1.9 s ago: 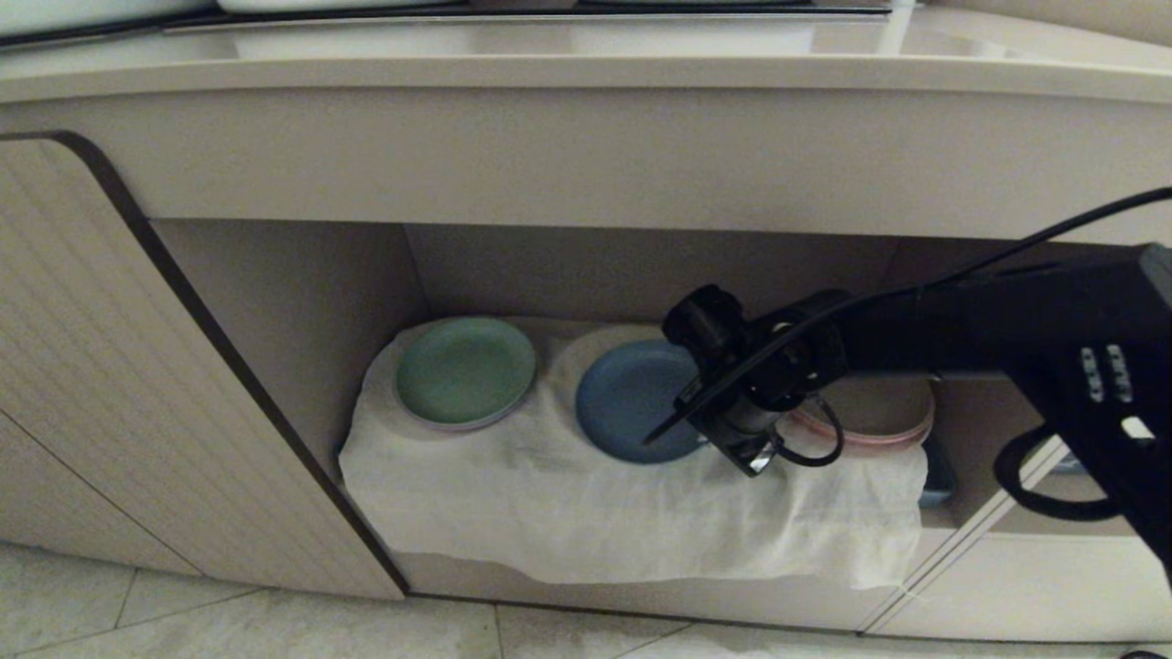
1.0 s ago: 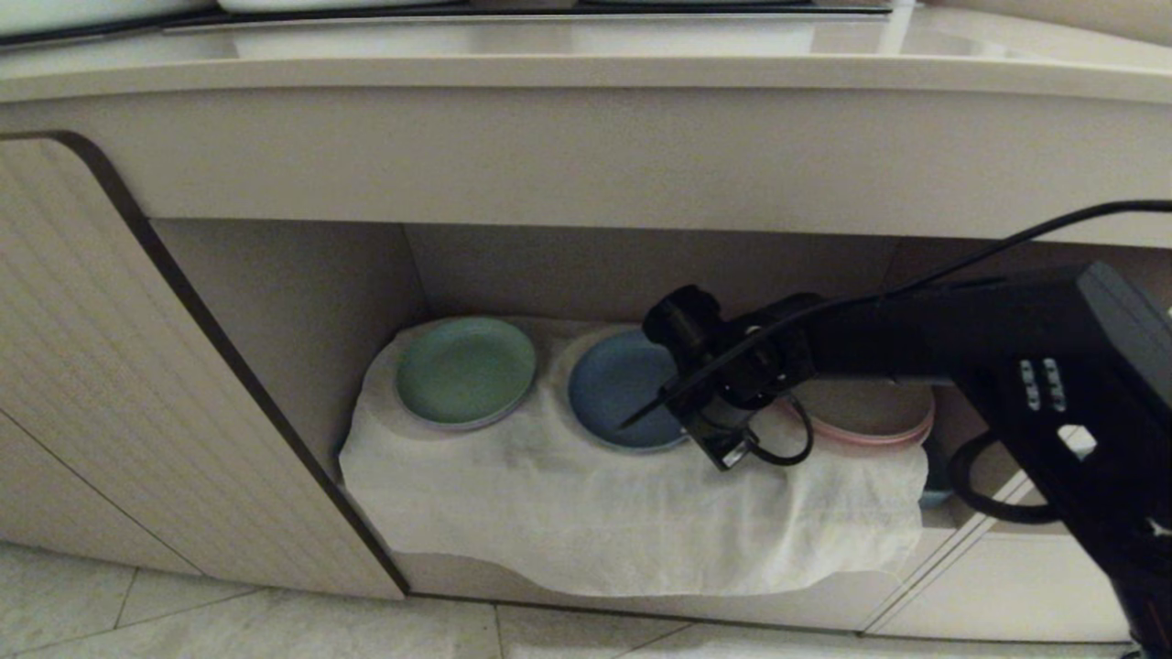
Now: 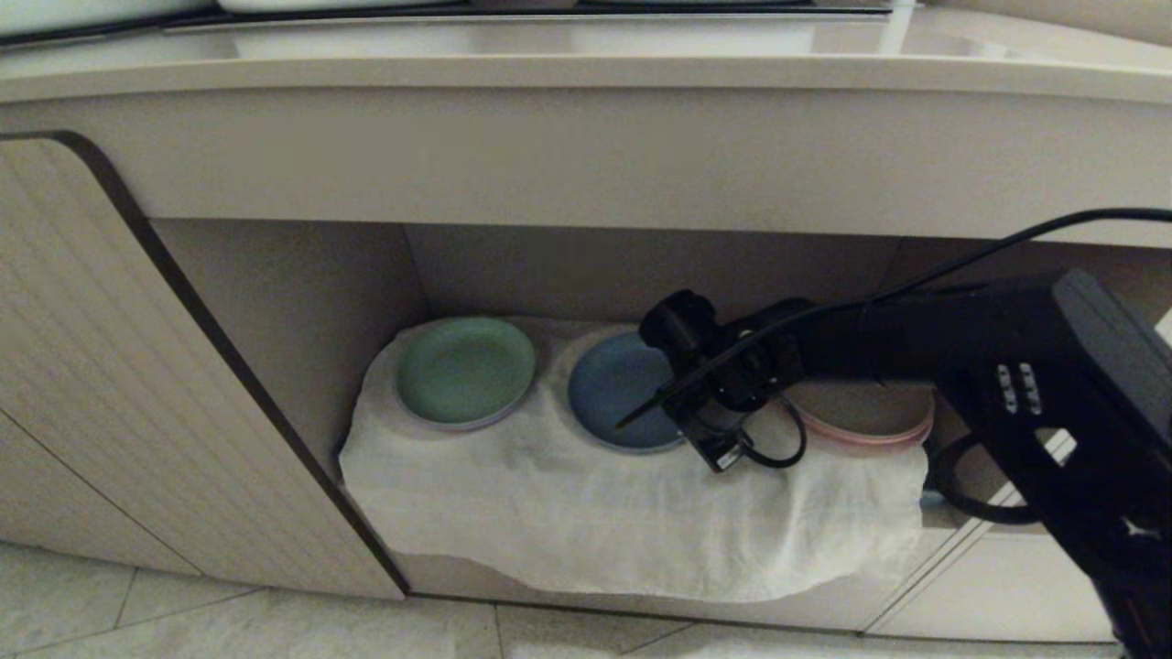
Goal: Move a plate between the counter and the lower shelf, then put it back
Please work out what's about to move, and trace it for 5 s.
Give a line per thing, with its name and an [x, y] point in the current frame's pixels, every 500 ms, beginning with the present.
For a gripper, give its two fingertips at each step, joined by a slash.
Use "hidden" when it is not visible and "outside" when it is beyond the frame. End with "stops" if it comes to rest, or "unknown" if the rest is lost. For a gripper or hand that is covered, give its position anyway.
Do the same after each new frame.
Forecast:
robot's right gripper: [684, 434]/[686, 436] [671, 420]/[702, 454] [669, 418]/[717, 469] [668, 413]/[724, 471] [671, 424]/[737, 484] [677, 437]/[753, 496] [687, 462]/[774, 519] [725, 494]/[818, 548] [817, 553]/[836, 561] [913, 608]/[918, 610] [1026, 583]/[1031, 584]

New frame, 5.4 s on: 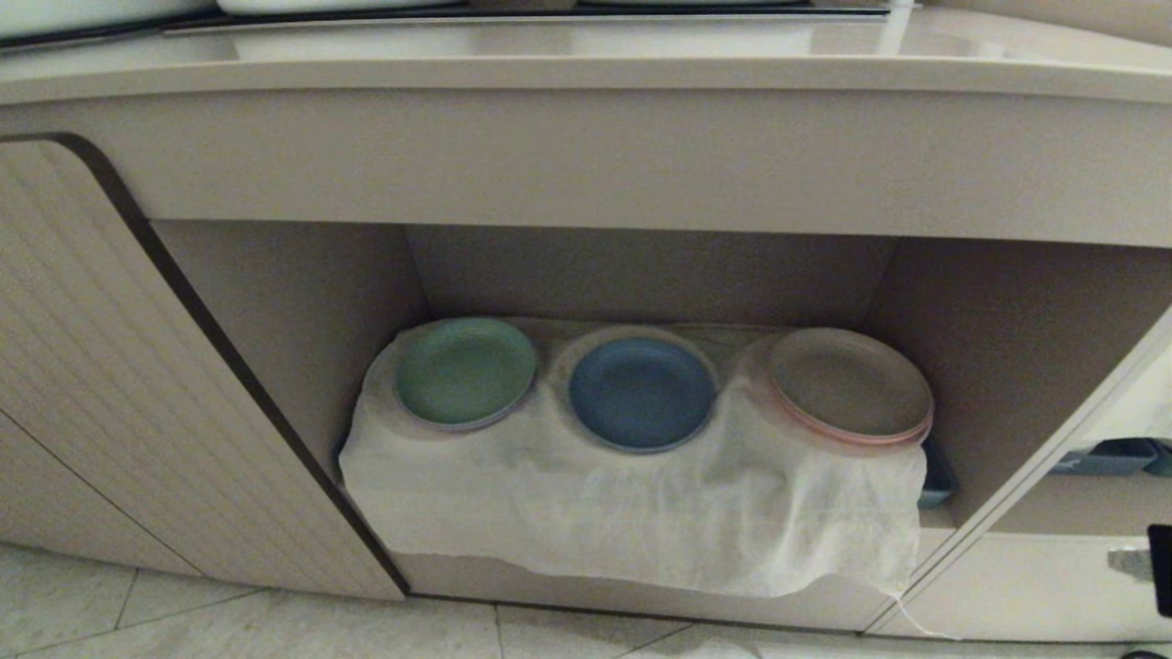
robot's right gripper: [1117, 565]/[1122, 565] outside outside outside outside outside outside outside outside [1126, 650]/[1129, 646] outside

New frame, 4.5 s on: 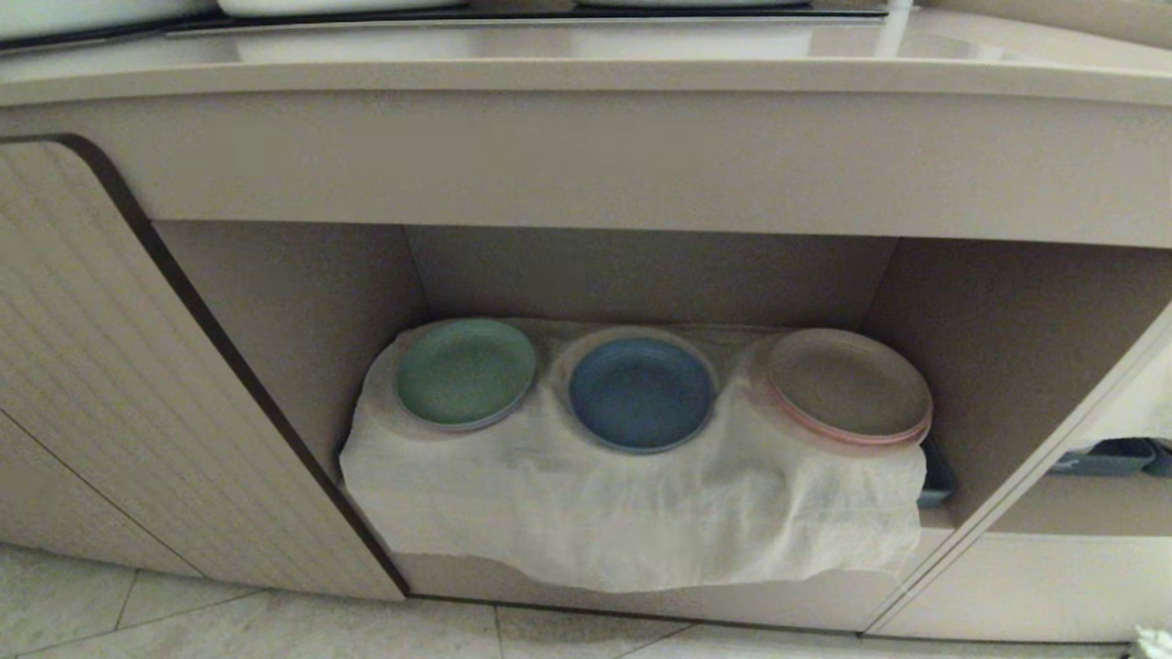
robot's right gripper: [1135, 648]/[1139, 645] outside [927, 644]/[927, 639] [793, 536]/[794, 533] [719, 506]/[721, 505] [700, 487]/[703, 486] [682, 468]/[685, 468] [686, 460]/[689, 460] [686, 444]/[688, 444] [668, 443]/[702, 442] [652, 431]/[711, 433]

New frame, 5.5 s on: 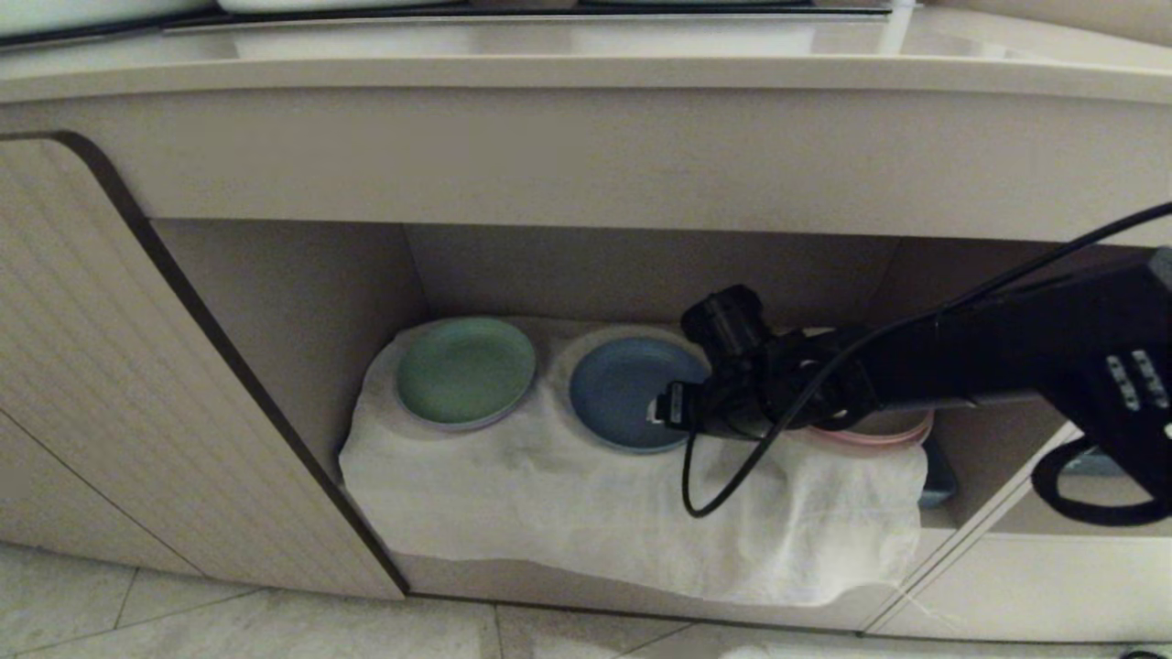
blue plate: [641, 394] [641, 394] [641, 394] [641, 394] [641, 394] [639, 393] [637, 392] [635, 392] [623, 394] [605, 397] [608, 401]
robot's right gripper: [650, 416]/[719, 423] [649, 410]/[722, 427] [647, 412]/[720, 432] [648, 404]/[720, 428] [643, 394]/[713, 422] [635, 393]/[705, 422] [635, 396]/[704, 425] [637, 397]/[706, 425] [658, 406]/[687, 417] [672, 411]/[674, 412] [678, 413]/[680, 413]

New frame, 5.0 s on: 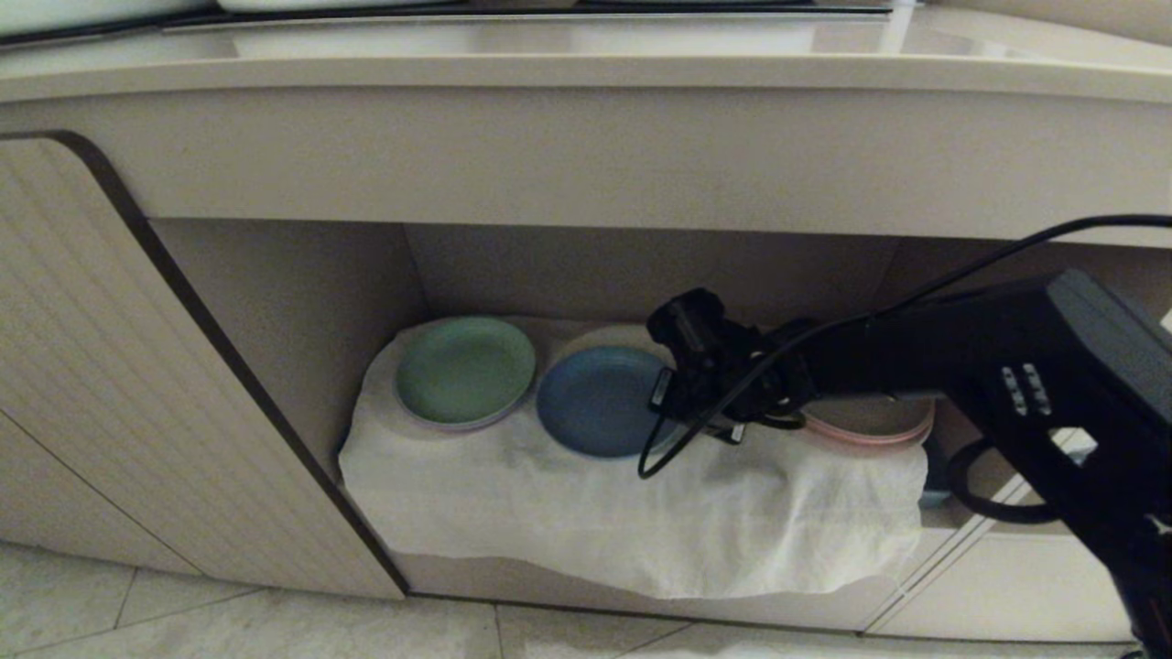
blue plate: [608, 401] [618, 412] [634, 419] [663, 445] [696, 474] [738, 500] [799, 524] [858, 554] [909, 603] [955, 643] [974, 657]
robot's right gripper: [678, 413]/[680, 413] [694, 423]/[696, 424] [711, 427]/[714, 428] [741, 449]/[744, 449] [781, 476]/[783, 477] [828, 499]/[831, 501] [911, 524]/[914, 526] [970, 551]/[974, 552] [1027, 599]/[1031, 600] [1084, 647]/[1088, 648] outside

